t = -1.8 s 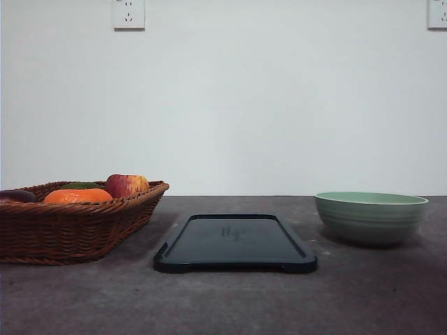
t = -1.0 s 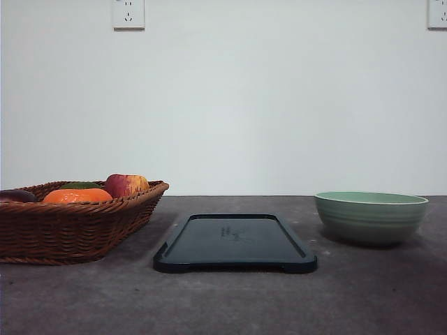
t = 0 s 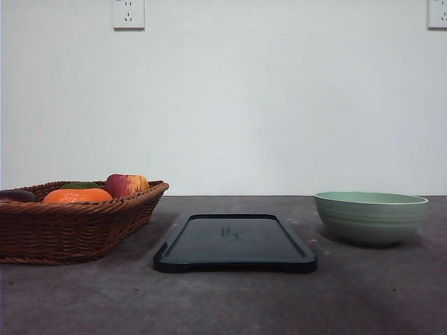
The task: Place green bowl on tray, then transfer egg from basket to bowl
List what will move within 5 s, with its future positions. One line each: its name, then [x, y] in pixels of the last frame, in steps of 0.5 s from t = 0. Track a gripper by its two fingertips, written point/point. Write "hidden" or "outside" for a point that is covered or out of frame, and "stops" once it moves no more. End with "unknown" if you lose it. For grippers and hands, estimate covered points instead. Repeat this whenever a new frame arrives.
green bowl: [371, 218] [371, 218] [371, 218] [371, 218] [371, 218] [371, 218] [375, 219] [345, 186] [276, 174] [235, 204] [226, 214]
robot's left gripper: outside [13, 94]/[13, 94] [19, 101]/[38, 94] stops
robot's right gripper: outside [438, 111]/[439, 111] [429, 113]/outside [429, 117]/outside [409, 181]/[435, 186] [415, 212]/[417, 213] [421, 206]/[422, 206] [329, 143]/[330, 143] [276, 193]/[276, 193] [260, 206]/[262, 206] [252, 179]/[268, 182]

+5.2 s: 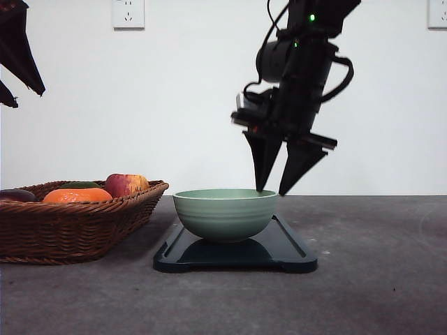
robot's left gripper: [20, 100]/[39, 92] [20, 101]/[38, 93] [18, 103]/[37, 95] [23, 103]/[42, 93] [47, 124]/[71, 117] [62, 175]/[87, 177] [72, 200]/[95, 202] [67, 225]/[90, 229] [68, 222]/[90, 225] [68, 213]/[90, 215] [71, 214]/[84, 216]
robot's right gripper: [254, 200]/[270, 203] [259, 133]/[275, 137] [316, 125]/[333, 129] [392, 139]/[412, 143] [394, 134]/[414, 138] [393, 131]/[413, 135] [392, 134]/[412, 138] stops

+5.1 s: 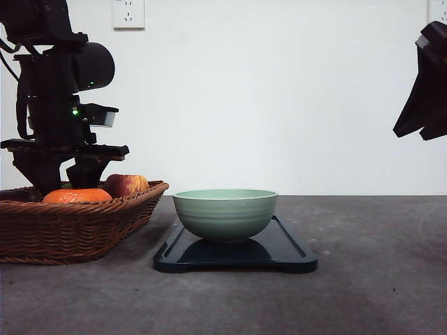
brown egg: hidden hidden [119, 130] [177, 157] [227, 183] [226, 203] [226, 209] hidden hidden hidden hidden
robot's left gripper: [71, 214]/[84, 216] [70, 200]/[84, 201] [140, 120]/[153, 115] [226, 122]/[240, 117] [228, 187]/[243, 186] [229, 207]/[244, 207] [229, 215]/[244, 215] [228, 216]/[244, 216] [222, 219]/[246, 219] [225, 195]/[249, 194] [207, 111]/[230, 106]

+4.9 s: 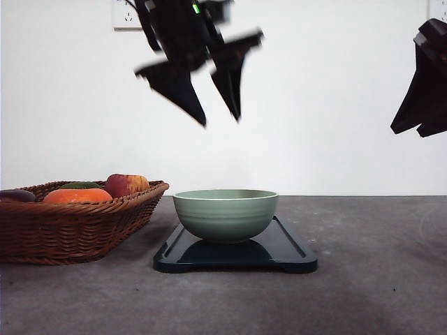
robot's left gripper: [217, 127]/[240, 123] [116, 106]/[140, 101] [3, 98]/[30, 90] outside outside outside outside outside stops
robot's right gripper: [389, 132]/[409, 136] [389, 132]/[408, 136] [384, 131]/[403, 135] [378, 129]/[379, 129] [376, 127]/[377, 128] [376, 127]/[377, 128] [376, 127]/[377, 128] [375, 126]/[376, 126] [375, 125]/[376, 126] outside outside

